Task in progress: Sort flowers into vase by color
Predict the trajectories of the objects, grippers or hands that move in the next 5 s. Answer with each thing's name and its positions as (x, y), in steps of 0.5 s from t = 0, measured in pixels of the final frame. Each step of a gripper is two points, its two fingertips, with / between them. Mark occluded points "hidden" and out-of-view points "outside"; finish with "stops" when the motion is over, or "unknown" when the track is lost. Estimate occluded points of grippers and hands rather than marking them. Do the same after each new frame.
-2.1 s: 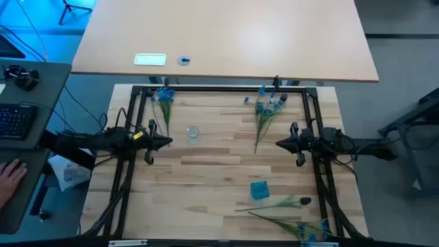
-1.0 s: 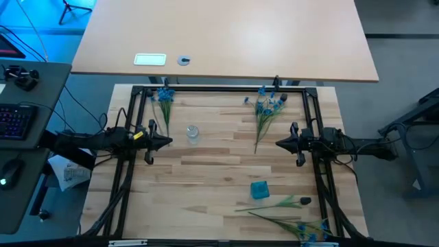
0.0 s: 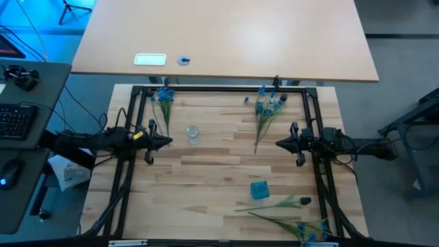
loose blue flower bunch: (263, 113) (263, 113) (263, 113) (263, 113) (263, 113) (263, 113) (253, 107) (234, 96) (216, 85) (198, 88) (183, 95)
robot's right gripper: (275, 143)/(275, 143) (275, 143)/(275, 143) (291, 119)/(291, 119) (263, 126)/(263, 126) (256, 131)/(259, 131) (253, 132)/(262, 132) (256, 130)/(261, 129) (221, 112)/(221, 112) (209, 110)/(209, 109) (190, 108)/(190, 108) (189, 113)/(189, 113)

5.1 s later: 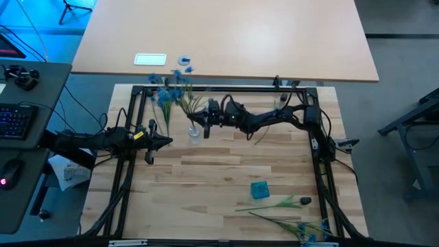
loose blue flower bunch: (180, 96) (184, 104) (184, 108) (183, 112) stops
robot's left gripper: (173, 140)/(173, 140) (173, 140)/(173, 140) (173, 140)/(173, 140) (172, 140)/(172, 140) (164, 118)/(164, 118) (155, 95)/(155, 95) (151, 80)/(151, 80) (156, 87)/(156, 87) (162, 113)/(162, 113) (166, 118)/(166, 118) (162, 116)/(167, 116)
robot's right gripper: (188, 116)/(189, 115) (189, 119)/(190, 114) (201, 127)/(202, 117) (220, 111)/(223, 102) (225, 112)/(228, 104) (225, 106)/(229, 98) (225, 106)/(229, 97) (226, 110)/(230, 100) (227, 110)/(230, 100) (227, 106)/(232, 97) (227, 104)/(233, 95)

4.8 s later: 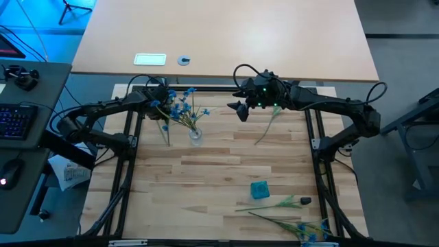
dense blue flower bunch: (165, 108) (165, 108) (166, 107) (167, 101) (164, 76) (163, 81) (165, 84) (171, 89) (167, 85) (138, 67) (134, 75)
robot's left gripper: (162, 117)/(164, 117) (164, 116)/(170, 115) (162, 119)/(169, 119) (165, 109)/(165, 109) (170, 82)/(170, 82) (174, 94)/(174, 94) (176, 97)/(176, 97) (181, 101)/(181, 101) (178, 97)/(178, 97) (155, 74)/(155, 74) (158, 96)/(158, 96)
robot's right gripper: (227, 105)/(232, 96) (227, 104)/(233, 95) (227, 103)/(233, 95) (228, 102)/(234, 94) (225, 99)/(231, 90) (225, 98)/(230, 90) (224, 97)/(230, 89) (224, 96)/(230, 88) (225, 95)/(231, 87) (220, 90)/(225, 82) (220, 91)/(224, 82)

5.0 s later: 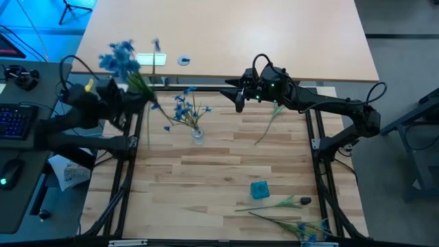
dense blue flower bunch: (134, 75) (182, 122) (180, 123) (177, 123) (176, 121) (180, 115) (185, 112) (191, 111) (194, 112) stops
robot's left gripper: (158, 96)/(158, 96) (188, 134)/(188, 134) (195, 143)/(195, 143) (193, 137)/(193, 137) (191, 126)/(191, 126) (191, 119)/(191, 119) (195, 118)/(195, 118) (198, 119)/(198, 119) (202, 123)/(202, 123) (202, 123)/(202, 123) (201, 123)/(204, 129)
robot's right gripper: (220, 91)/(224, 82) (220, 92)/(224, 83) (219, 103)/(220, 94) (215, 112)/(217, 103) stops

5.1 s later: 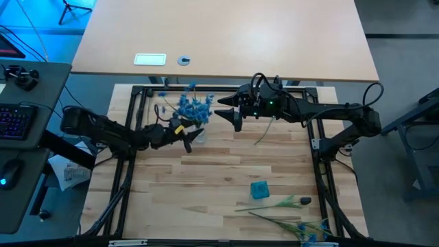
leafy blue flower bunch: (296, 227) (296, 227) (296, 227) (296, 227) (296, 227) (296, 227) (296, 227) (296, 230) (295, 233) (295, 236) (268, 193)
robot's left gripper: (200, 122)/(203, 129) (192, 126)/(196, 135) (184, 136)/(185, 145) (178, 147)/(176, 155) (178, 151)/(175, 156) (178, 151)/(175, 156) (178, 149)/(175, 155) (178, 149)/(176, 155) (178, 149)/(176, 156) (178, 150)/(174, 157) (174, 142)/(169, 147)
robot's right gripper: (214, 112)/(218, 102) (215, 111)/(218, 101) (216, 110)/(219, 100) (232, 125)/(233, 117) (265, 199)/(271, 192) (279, 234)/(289, 226) (278, 228)/(284, 217) (277, 227)/(283, 216) (282, 223)/(283, 222) (274, 234)/(274, 234) (230, 156)/(230, 156)

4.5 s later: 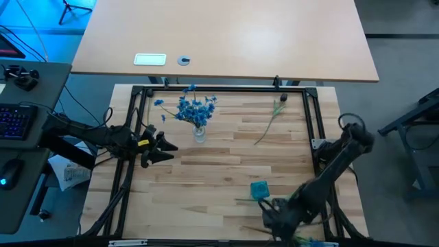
leafy blue flower bunch: (295, 236) (268, 193) (241, 150) (219, 117) (215, 123) (212, 130) (209, 133) (208, 132) (207, 130) (205, 128) (180, 121)
robot's left gripper: (178, 150)/(174, 157) (174, 142)/(169, 147) (173, 134)/(166, 124) (181, 154)/(175, 145) (195, 164)/(191, 156) (204, 168)/(198, 161) (207, 164)/(203, 157) (206, 159)/(206, 158) (205, 159)/(205, 159) (194, 155)/(194, 155) (175, 147)/(175, 147)
robot's right gripper: (274, 234)/(274, 234) (230, 156)/(230, 156) (218, 121)/(218, 121) (207, 127)/(207, 127) (205, 147)/(205, 147) (204, 149)/(204, 149) (202, 147)/(202, 147) (201, 145)/(201, 145) (200, 147)/(199, 146) (208, 141)/(210, 133) (227, 121)/(237, 109)

